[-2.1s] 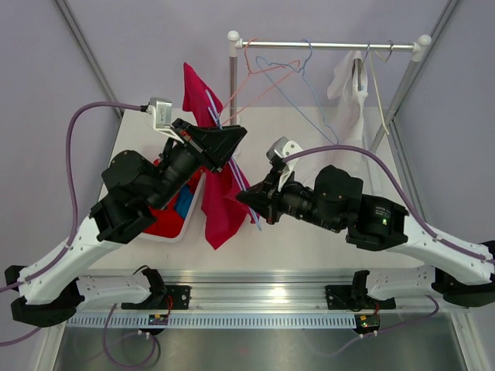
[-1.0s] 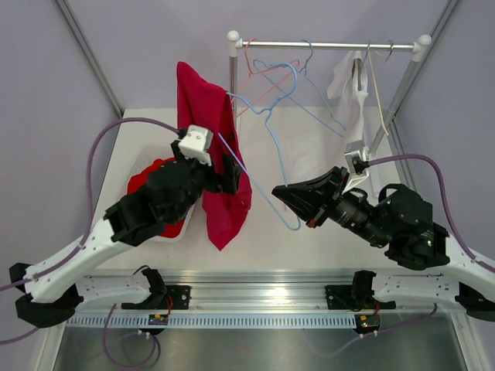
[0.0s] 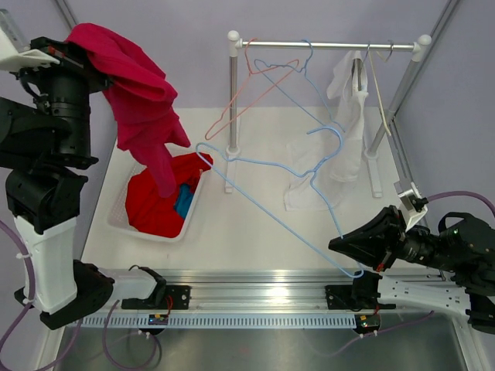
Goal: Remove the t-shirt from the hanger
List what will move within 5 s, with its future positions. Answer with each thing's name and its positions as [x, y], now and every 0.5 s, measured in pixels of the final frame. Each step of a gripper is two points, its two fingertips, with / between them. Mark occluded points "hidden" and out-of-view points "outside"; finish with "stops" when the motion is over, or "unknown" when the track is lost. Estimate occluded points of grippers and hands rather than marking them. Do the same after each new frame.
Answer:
crimson t-shirt: [137, 100] [141, 149] [164, 192] [169, 192] stops
light blue wire hanger: [288, 193] [306, 174] [335, 141] [368, 106] [360, 113] [348, 137] [331, 135] [322, 125] [332, 116] [334, 102] [322, 94]
robot's left gripper: [87, 30]/[88, 30] [119, 115]/[120, 114] [127, 177]/[154, 164] [149, 183]/[175, 182] [159, 191]/[184, 195] [162, 194]/[186, 199] [163, 197]/[187, 203] stops
robot's right gripper: [327, 242]/[327, 242] [326, 218]/[326, 218] [339, 177]/[339, 177] [352, 145]/[352, 145] [347, 159]/[347, 159] [349, 175]/[349, 175] [323, 183]/[323, 183] [324, 155]/[324, 155] [334, 150]/[334, 150] [325, 136]/[325, 136] [320, 120]/[320, 120]

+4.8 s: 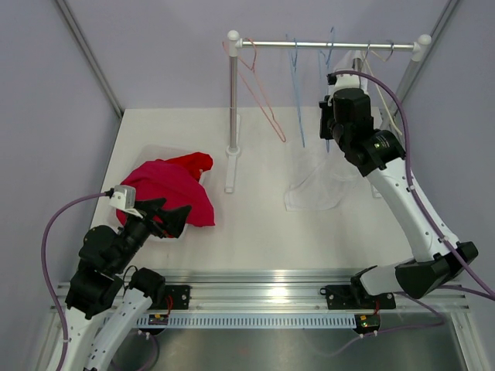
light blue wire hanger: [326, 93] [316, 96] [313, 96] [310, 95] [308, 91] [309, 94] [299, 98] [300, 96] [307, 93] stops
white t-shirt: [333, 141] [333, 141] [333, 141] [334, 140] [333, 138] [331, 136] [325, 153] [315, 181] [313, 193] [312, 197] [302, 183]
grey hanger with metal hook: [359, 83] [359, 83] [359, 83] [358, 82] [357, 75] [356, 77] [342, 111] [328, 149] [326, 164] [322, 162] [316, 153]
robot's left gripper: [166, 199]/[190, 205] [166, 199]/[190, 205] [165, 200]/[188, 208] [165, 200]/[188, 209] [165, 200]/[189, 209] [165, 200]/[189, 209] [168, 200]/[192, 209] [199, 187]/[208, 196] [300, 187]/[315, 198] [320, 164]/[341, 168] [336, 162]/[339, 162]
robot's right gripper: [325, 120]/[325, 120] [313, 125]/[334, 124] [362, 83]/[386, 88] [363, 94]/[374, 96] [364, 84]/[364, 84] [363, 94]/[363, 94] [352, 128]/[352, 128] [339, 173]/[339, 173] [341, 189]/[341, 189] [339, 187]/[339, 187] [331, 193]/[331, 193]

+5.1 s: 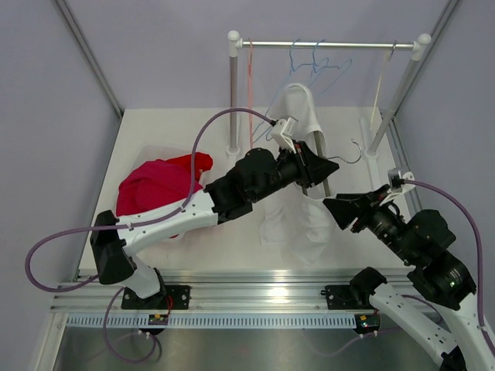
white t-shirt: [298, 178] [275, 162] [246, 153] [213, 136] [210, 139] [211, 139] [222, 147] [232, 139] [242, 130] [239, 128] [199, 120]
grey hanger with metal hook: [314, 149] [287, 135] [258, 118] [213, 102] [222, 104] [229, 125] [239, 129] [256, 125] [273, 122] [282, 136] [293, 169]
robot's left gripper: [332, 162]/[336, 163] [307, 145]/[310, 146] [282, 126]/[284, 127] [235, 94]/[237, 95] [250, 101]/[251, 102] [257, 128]/[259, 130] [268, 138]/[270, 140] [257, 137]/[272, 147] [194, 143]/[215, 152] [248, 134]/[249, 134] [161, 55]/[161, 55]
robot's right gripper: [324, 199]/[335, 194] [308, 224]/[323, 211] [302, 221]/[302, 221] [297, 226]/[297, 226] [274, 228]/[276, 227] [301, 202]/[313, 184] [263, 191]/[274, 179] [275, 182]/[275, 182] [293, 178]/[293, 177] [303, 183]/[303, 183] [325, 228]/[325, 228]

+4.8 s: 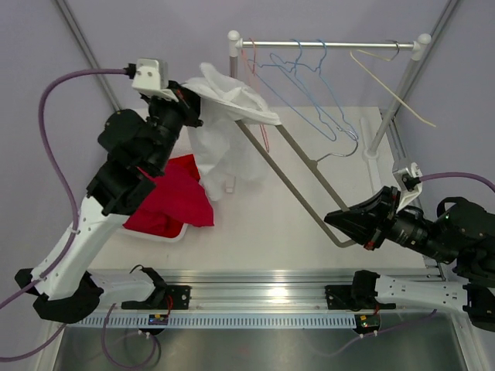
white t-shirt: [228, 125] [140, 108] [150, 153] [158, 189] [157, 185] stops
grey hanger with metal hook: [286, 162] [308, 181] [331, 165] [353, 147] [357, 128] [345, 107] [345, 84] [345, 72] [350, 76] [349, 86] [351, 80]
robot's left gripper: [198, 81]/[198, 81] [115, 56]/[115, 56] [132, 143]/[133, 143] [140, 175]/[163, 163] [154, 171]/[179, 174] [172, 192]/[193, 210] [189, 219]/[204, 243] [188, 220]/[203, 245] [188, 219]/[203, 243] [171, 199]/[192, 215] [118, 202]/[145, 206]
robot's right gripper: [323, 215]/[324, 215] [334, 229]/[335, 229] [334, 221]/[334, 221] [362, 190]/[362, 190] [358, 175]/[358, 175] [341, 148]/[341, 148] [343, 114]/[343, 114] [344, 100]/[344, 100] [330, 110]/[355, 115] [353, 162]/[377, 164] [377, 214]/[402, 210]

